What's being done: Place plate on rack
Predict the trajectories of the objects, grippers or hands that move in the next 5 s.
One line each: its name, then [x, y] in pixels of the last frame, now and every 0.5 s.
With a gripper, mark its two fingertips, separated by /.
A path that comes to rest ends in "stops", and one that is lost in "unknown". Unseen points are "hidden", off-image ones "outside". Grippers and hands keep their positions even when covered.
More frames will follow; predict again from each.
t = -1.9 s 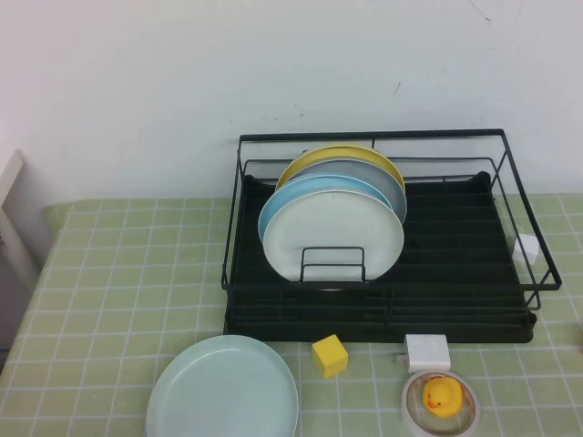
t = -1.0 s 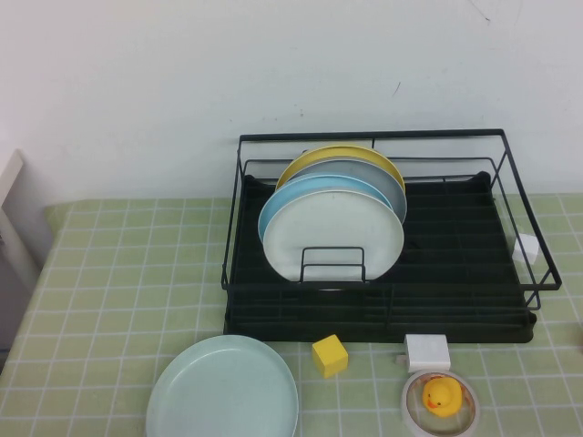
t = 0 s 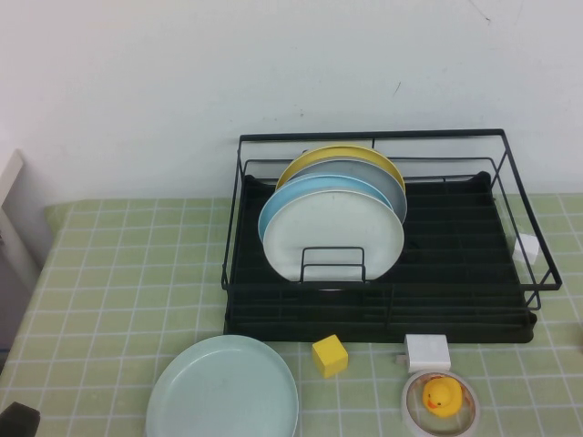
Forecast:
pale green plate: [222, 394] [222, 394] [222, 394] [222, 394] [222, 394] [244, 407] [279, 393] [291, 348] [355, 389] [394, 366] [414, 296]
robot's left gripper: [31, 415]/[31, 415] outside [59, 374]/[60, 374] [110, 354]/[150, 350] [139, 384]/[174, 388] [176, 404]/[200, 409] [224, 393]/[225, 393] [213, 313]/[214, 313] [283, 323]/[284, 324] [308, 316]/[308, 317] [308, 289]/[321, 303]
robot's right gripper: outside outside outside outside outside outside outside outside [537, 363]/[561, 326] outside/[494, 389] [477, 383]/[481, 373]

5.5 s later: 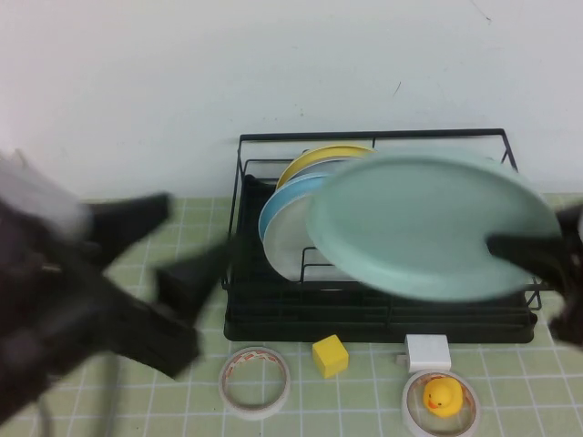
pale green plate: [434, 227] [352, 179] [348, 198] [344, 227] [343, 254] stops
robot's left gripper: [177, 204]/[241, 233] [45, 295]/[45, 295] [63, 393]/[64, 393] [80, 411]/[80, 411] [83, 414]/[83, 414] [84, 409]/[84, 409] [79, 406]/[79, 406] stops
robot's right gripper: [492, 248]/[499, 238] [410, 179]/[412, 169] [393, 195]/[396, 187] [387, 215]/[389, 207] [374, 197]/[386, 172] [460, 98]/[460, 96] [581, 139]/[581, 137] outside outside outside outside

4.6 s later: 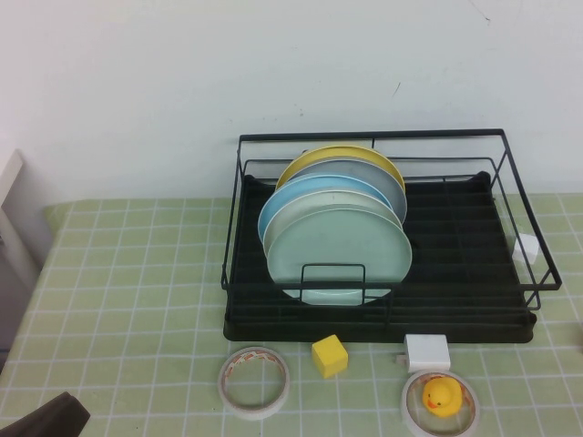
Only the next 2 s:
robot's left gripper: [77, 405]/[77, 405] [77, 405]/[77, 405] [77, 405]/[77, 405] [65, 397]/[65, 397] [21, 392]/[21, 392]

